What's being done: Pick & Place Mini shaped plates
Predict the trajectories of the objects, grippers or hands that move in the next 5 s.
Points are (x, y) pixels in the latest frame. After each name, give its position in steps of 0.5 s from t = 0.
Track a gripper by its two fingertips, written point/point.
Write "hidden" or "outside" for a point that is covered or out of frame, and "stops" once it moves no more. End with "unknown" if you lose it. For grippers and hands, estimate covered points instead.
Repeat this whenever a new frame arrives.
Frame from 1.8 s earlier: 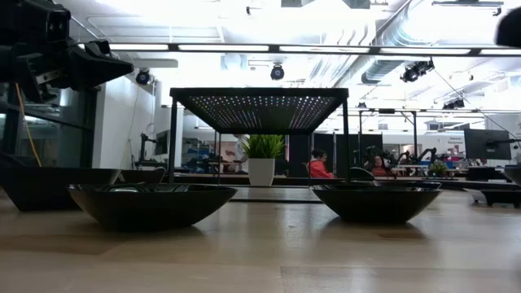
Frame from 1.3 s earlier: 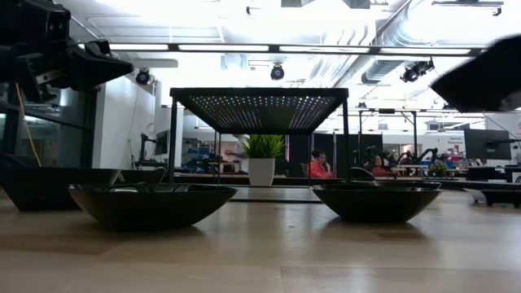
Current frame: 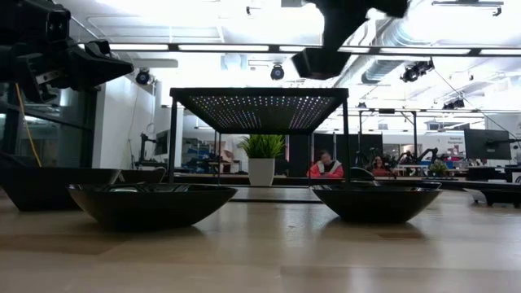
small black square dish: (321, 63) (299, 68) (278, 74) (265, 83) (272, 89) (276, 91) (276, 92) (276, 92) (276, 92) hidden hidden
robot's right gripper: (327, 58)/(327, 58) (291, 70)/(291, 70) (270, 66)/(270, 66) (261, 80)/(261, 80) (272, 87)/(272, 87) (277, 90)/(277, 90) (275, 90)/(275, 90) (275, 90)/(275, 90) (278, 91)/(277, 91) (282, 93)/(281, 92) (297, 97)/(296, 96)

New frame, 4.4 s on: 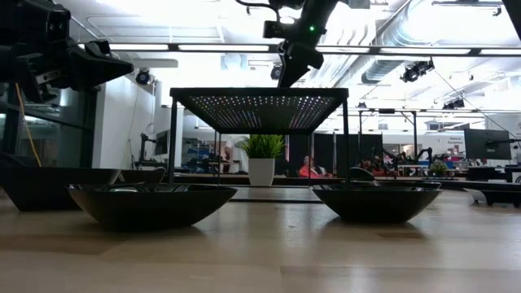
robot's right gripper: (280, 92)/(279, 91) (293, 97)/(292, 95) (323, 87)/(323, 87) (368, 86)/(367, 88) (407, 113)/(407, 115) (432, 160)/(436, 162) (416, 172)/(421, 174) (416, 172)/(422, 175) (419, 170)/(429, 175) (403, 142)/(404, 149) (423, 170)/(418, 168)

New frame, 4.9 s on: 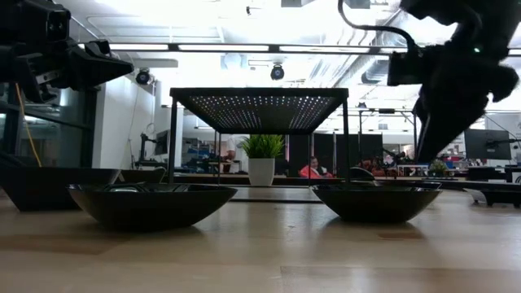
black oval dish: (405, 191) (405, 191) (401, 189) (401, 190) (400, 190) (400, 190) (400, 190) (400, 190) (400, 190) (400, 190) (397, 168)
robot's right gripper: (420, 163)/(417, 163) (424, 181)/(417, 173) (422, 193)/(416, 183) (423, 186)/(417, 175) (417, 179)/(410, 168) (418, 184)/(410, 172) (411, 186)/(404, 175) (407, 191)/(400, 181) (409, 196)/(404, 188) (406, 192)/(405, 191) (403, 171)/(403, 171)

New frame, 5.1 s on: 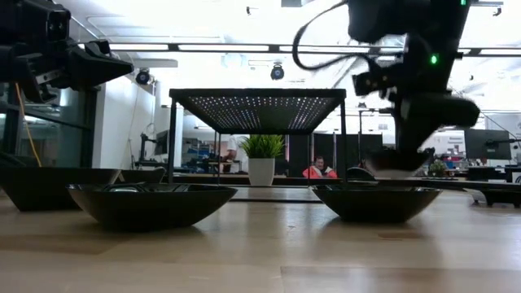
black oval dish: (396, 163) (384, 101) (342, 81) (301, 77) (286, 79) (270, 81) (266, 87) (266, 93) (264, 96) hidden hidden
robot's right gripper: (400, 160)/(400, 160) (389, 97)/(389, 97) (362, 76)/(362, 76) (300, 78)/(300, 78) (286, 85)/(286, 85) (281, 84)/(281, 84) (279, 91)/(279, 91) (278, 97)/(278, 97) (272, 98)/(272, 98) (272, 99)/(271, 97) (275, 100)/(269, 96)

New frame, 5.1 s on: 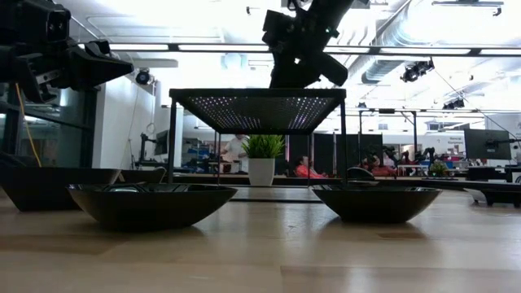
black oval dish: (376, 203) (376, 203) (376, 203) (376, 203) (376, 203) (376, 203) (376, 203) (376, 203) (376, 203) (372, 203) (365, 195)
robot's right gripper: (277, 101)/(270, 95) (287, 101)/(280, 94) (328, 81)/(323, 74) (349, 69)/(341, 71) (387, 68)/(368, 68) (443, 145)/(412, 139) (459, 186)/(416, 169) (451, 197)/(409, 177) (444, 213)/(401, 191) (429, 207)/(412, 198) (418, 201)/(417, 200)

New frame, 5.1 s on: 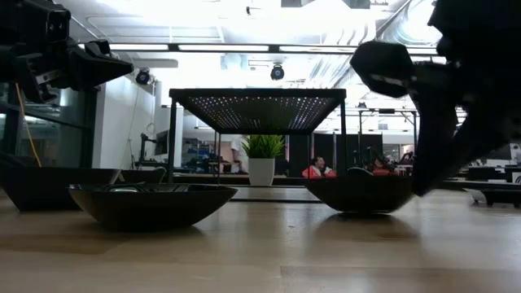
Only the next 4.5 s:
black oval dish: (363, 194) (327, 105) (276, 38) (251, 50) (251, 71) (254, 87) (257, 92) stops
robot's right gripper: (414, 193)/(413, 193) (378, 100)/(378, 100) (307, 38)/(307, 38) (268, 50)/(268, 50) (262, 72)/(262, 72) (264, 87)/(264, 87) (269, 91)/(269, 91) stops

